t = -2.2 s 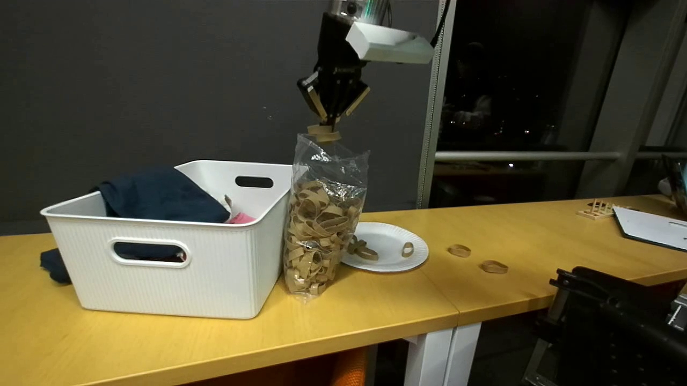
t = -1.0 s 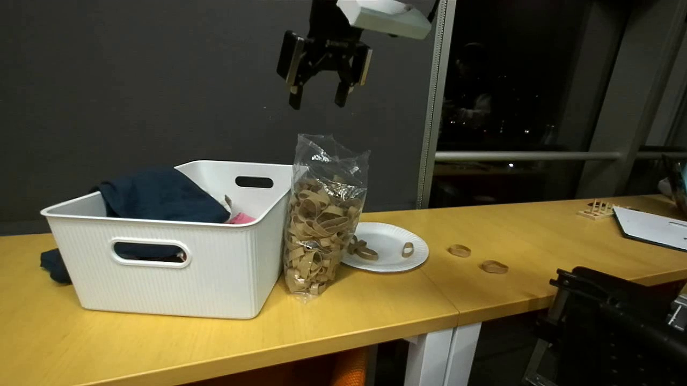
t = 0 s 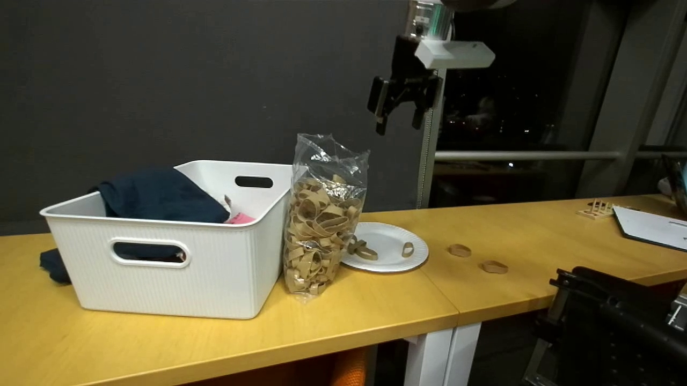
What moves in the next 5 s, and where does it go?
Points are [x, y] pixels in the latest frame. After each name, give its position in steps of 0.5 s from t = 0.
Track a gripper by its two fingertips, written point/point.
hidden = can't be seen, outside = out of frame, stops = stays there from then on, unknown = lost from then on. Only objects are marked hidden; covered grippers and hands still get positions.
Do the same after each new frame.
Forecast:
gripper: [413, 127]/[380, 132] [437, 177]/[408, 187] [418, 203]/[394, 219] [394, 213]/[378, 232] [381, 220]/[374, 241] [381, 223]/[377, 244] [382, 225]/[381, 246] [369, 226]/[372, 248] [354, 235]/[358, 258] [347, 237]/[350, 256] [343, 246]/[344, 252]

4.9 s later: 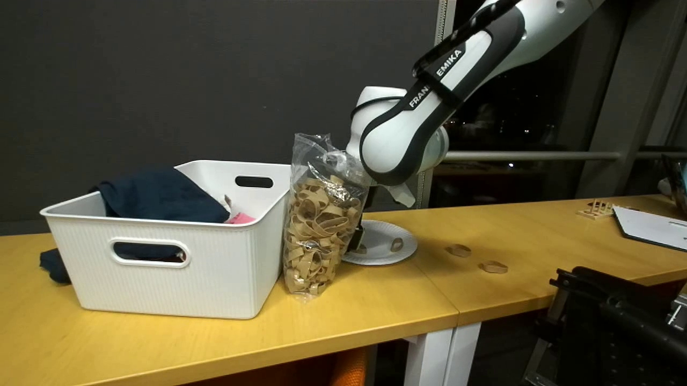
tan rubber band: [357, 249] [356, 250] [355, 249] [355, 207] [354, 165] [343, 134] [334, 160] [326, 187] [324, 192] stops
tan rubber band: hidden hidden [349, 241] [349, 200] [350, 159] [335, 128] [325, 156] [315, 184] [313, 190] stops
gripper: [343, 245]/[345, 254] [342, 248]/[342, 249] [344, 243]/[344, 245] [362, 214]/[361, 216] [353, 163]/[353, 164] [332, 121]/[331, 122] [319, 132]/[318, 133] [324, 131]/[317, 142] [332, 117]/[315, 137] [354, 109]/[337, 128] [404, 111]/[387, 130]

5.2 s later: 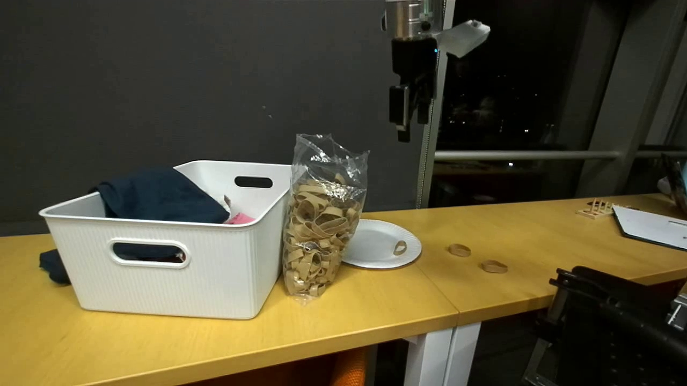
tan rubber band: [400, 248] [400, 248] [400, 248] [400, 248] [400, 248] [398, 248] [392, 249] [390, 237] [383, 181] [358, 137] [338, 133]
gripper: [423, 123]/[405, 140] [423, 178]/[403, 191] [409, 222]/[388, 238] [420, 233]/[400, 248] [410, 242]/[390, 257] [400, 248]/[388, 257] [391, 253]/[391, 253] [391, 247]/[390, 248] [387, 187]/[386, 187] [357, 126]/[356, 126] [332, 135]/[331, 135]

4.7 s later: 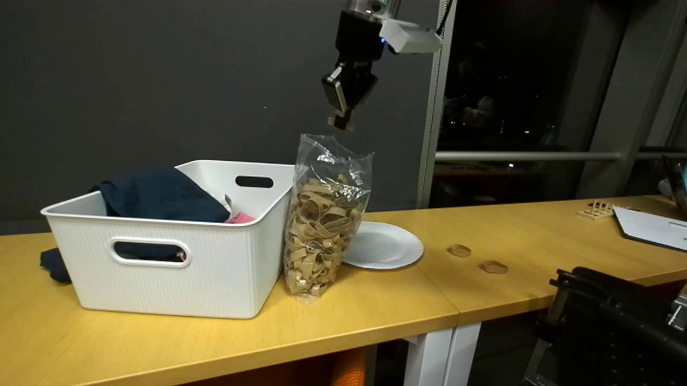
tan rubber band: [341, 124] [336, 140] [339, 175] [341, 188] stops
tan rubber band: [493, 267] [493, 267] [493, 267] [493, 267] [493, 267] [493, 267] [493, 267] [493, 267] [491, 266] [490, 266] [482, 255]
gripper: [341, 127]/[340, 127] [332, 140]/[329, 142] [345, 141]/[327, 150] [374, 126]/[348, 137] [454, 132]/[434, 143] [497, 188]/[480, 202] [489, 238]/[472, 256] [506, 251]/[489, 270] [493, 264]/[478, 281] [487, 267]/[481, 273] [481, 262]/[480, 262]

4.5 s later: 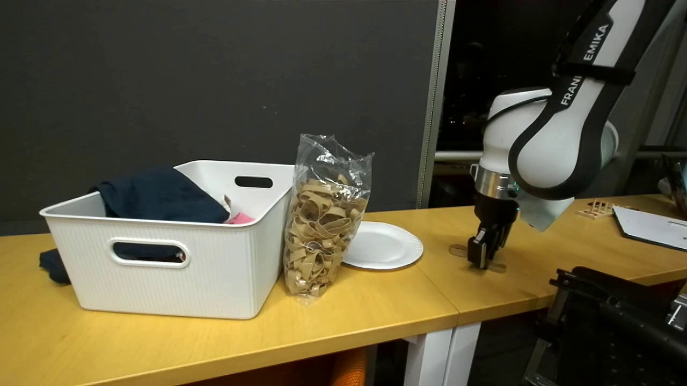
tan rubber band: [489, 266] [481, 254] [473, 242] [467, 242] [468, 248] [468, 254] [468, 253] [475, 258] stops
gripper: [487, 267]/[482, 272] [480, 261]/[480, 261] [471, 243]/[470, 243] [464, 241]/[463, 242] [469, 244]/[459, 252] [468, 246]/[455, 257] [457, 254]/[456, 256] [466, 251]/[461, 255] [480, 245]/[461, 258] [489, 245]/[462, 261] [486, 255]/[467, 266]

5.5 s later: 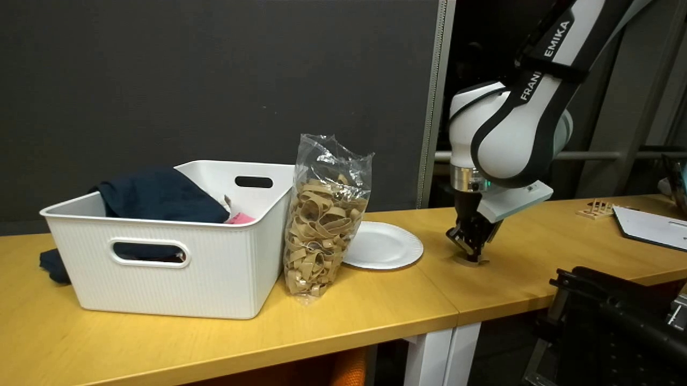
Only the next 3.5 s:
tan rubber band: [476, 258] [475, 226] [470, 189] [451, 149] [400, 129] [349, 136] [331, 151] [327, 153]
tan rubber band: [469, 261] [470, 229] [467, 193] [448, 153] [397, 133] [346, 139] [327, 154] [323, 156]
gripper: [477, 261]/[474, 262] [473, 237]/[472, 238] [473, 194]/[472, 194] [454, 149]/[453, 149] [393, 124]/[392, 124] [349, 136]/[348, 136] [327, 153]/[326, 153] [322, 154]/[320, 155]

